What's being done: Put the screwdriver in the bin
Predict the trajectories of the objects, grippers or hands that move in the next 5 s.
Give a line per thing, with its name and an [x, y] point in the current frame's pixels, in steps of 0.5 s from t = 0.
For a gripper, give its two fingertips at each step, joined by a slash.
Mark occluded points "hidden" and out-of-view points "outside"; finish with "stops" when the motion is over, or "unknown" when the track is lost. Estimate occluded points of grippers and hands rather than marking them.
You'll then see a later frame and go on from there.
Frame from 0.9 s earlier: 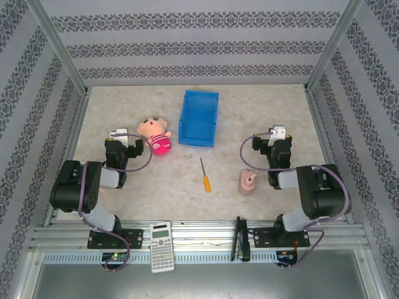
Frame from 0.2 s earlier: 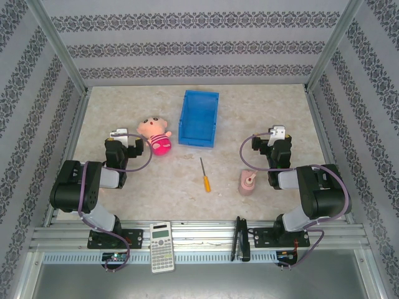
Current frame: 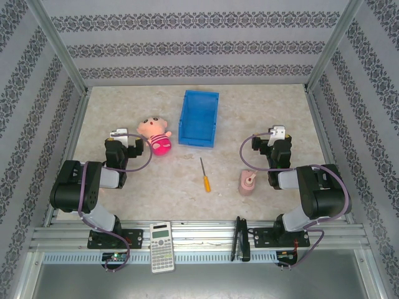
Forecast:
left gripper: [108, 140]/[138, 140] [108, 140]/[139, 140] [114, 130]/[143, 130] [117, 128]/[141, 129] [123, 129]/[143, 132] [128, 129]/[146, 133] [130, 130]/[147, 135] stops
right gripper: [256, 136]/[289, 137] [256, 136]/[289, 137] [261, 126]/[292, 129] [242, 135]/[271, 135] [214, 161]/[240, 156] [204, 175]/[226, 169] [201, 179]/[221, 173] [199, 183]/[217, 178] [203, 183]/[212, 181] [206, 182]/[211, 181] [208, 176]/[213, 174]

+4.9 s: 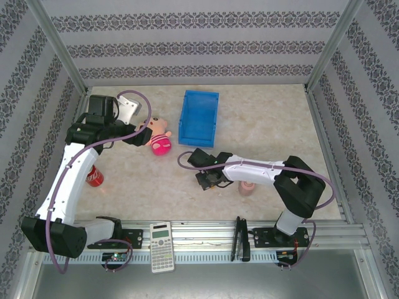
orange-handled screwdriver: [208, 173] hidden [202, 121] [199, 120] [195, 121] [194, 122] [191, 124] [188, 126] stops
left gripper: [132, 130]/[148, 136] [129, 129]/[146, 134] [132, 136]/[149, 143] [135, 140]/[151, 149] [135, 142]/[151, 152] [135, 143]/[151, 153] [136, 144]/[151, 153] [136, 143]/[152, 151] [131, 136]/[150, 141] [119, 133]/[144, 134] [111, 136]/[138, 136]
right gripper: [208, 179]/[213, 178] [208, 161]/[213, 159] [203, 137]/[208, 136] [196, 126]/[201, 126] [193, 126]/[198, 126] [192, 127]/[197, 127] [190, 128]/[199, 128] [190, 123]/[206, 121] [200, 115]/[223, 112] [230, 119]/[260, 118] [256, 124]/[291, 125]

